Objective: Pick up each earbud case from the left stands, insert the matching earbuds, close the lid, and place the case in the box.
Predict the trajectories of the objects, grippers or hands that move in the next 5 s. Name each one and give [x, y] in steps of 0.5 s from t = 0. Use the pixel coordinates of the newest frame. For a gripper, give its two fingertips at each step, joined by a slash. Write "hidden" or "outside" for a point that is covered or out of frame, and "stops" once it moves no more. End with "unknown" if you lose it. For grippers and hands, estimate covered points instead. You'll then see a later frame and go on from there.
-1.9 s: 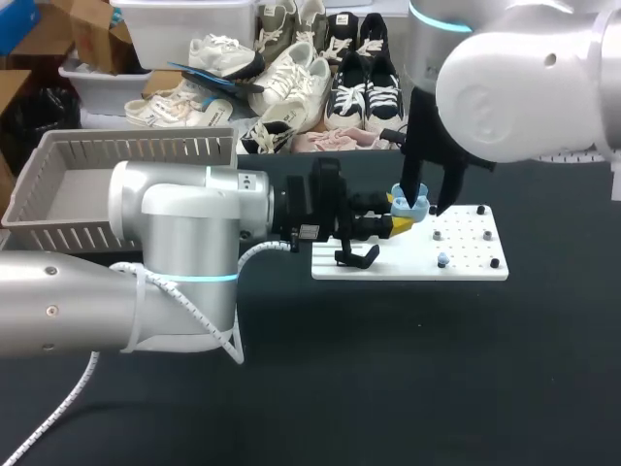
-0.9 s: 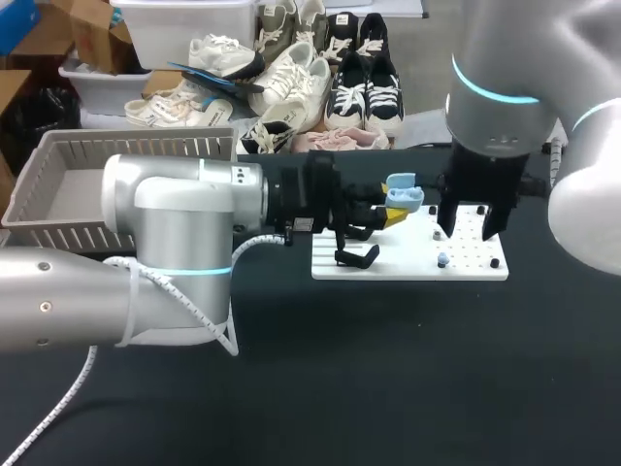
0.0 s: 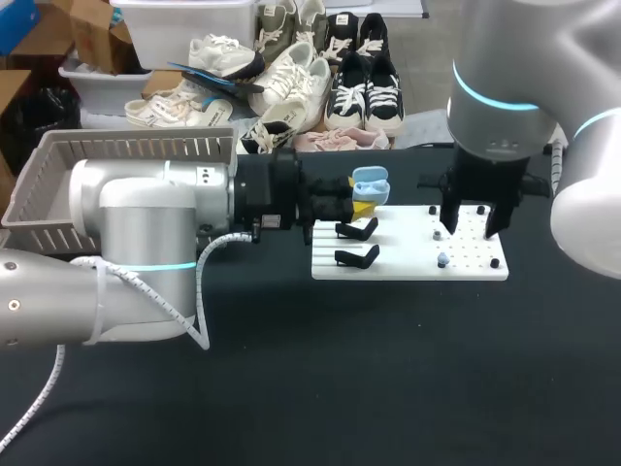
robot's right gripper: [457, 229]/[487, 231] [455, 227]/[485, 230] [446, 233]/[485, 236] [442, 244]/[472, 251] [444, 248]/[472, 261] [442, 252]/[468, 265] [436, 257]/[461, 269] [435, 257]/[459, 269] [433, 257]/[456, 268] [438, 260]/[451, 266] [440, 260]/[448, 264]

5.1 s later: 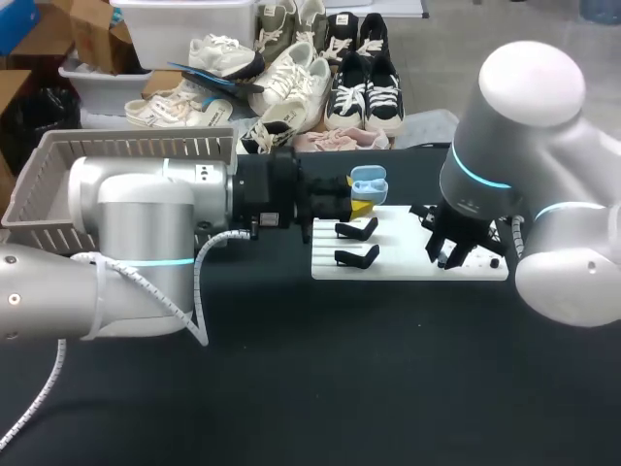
light blue earbud: [442, 258] [447, 249] [465, 253] hidden hidden hidden [374, 183] stops
robot's right gripper: [439, 260]/[448, 264] [444, 251]/[453, 255] [459, 256]/[469, 257] [458, 249]/[468, 247] [430, 214]/[440, 212] [388, 183]/[397, 180] [365, 181]/[373, 178] stops

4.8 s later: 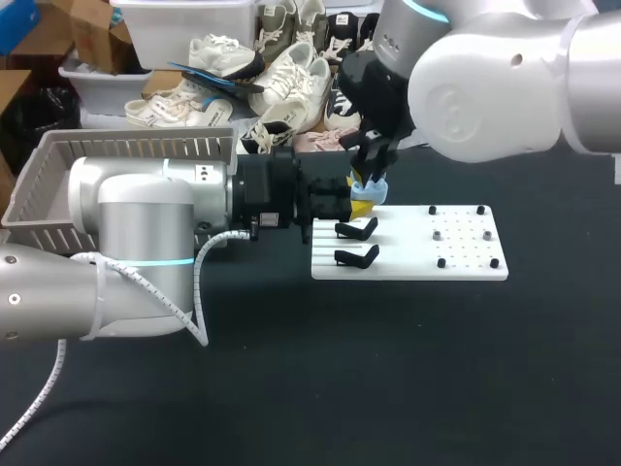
robot's right gripper: [363, 181]/[370, 178] [365, 180]/[372, 176] [364, 178]/[371, 174] [361, 181]/[369, 177] [358, 183]/[366, 179] [358, 183]/[366, 180] [358, 183]/[366, 179] [358, 182]/[369, 178] [364, 169]/[374, 165] [386, 147]/[397, 143] [379, 146]/[390, 143]

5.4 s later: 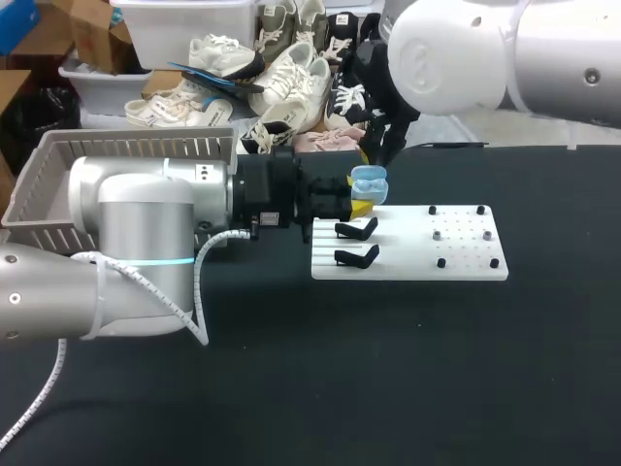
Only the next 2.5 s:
light blue earbud case: [369, 186] [370, 189] [360, 185] [310, 165] [253, 171] [197, 177]
robot's left gripper: [368, 190]/[371, 203] [368, 190]/[371, 204] [368, 190]/[371, 203] [307, 158]/[311, 171] [223, 151]/[228, 163] [195, 178]/[199, 188]
robot's right gripper: [371, 164]/[382, 161] [375, 170]/[384, 167] [421, 158]/[433, 158] [447, 198]/[458, 198] [437, 204]/[449, 205] [419, 215]/[429, 216]

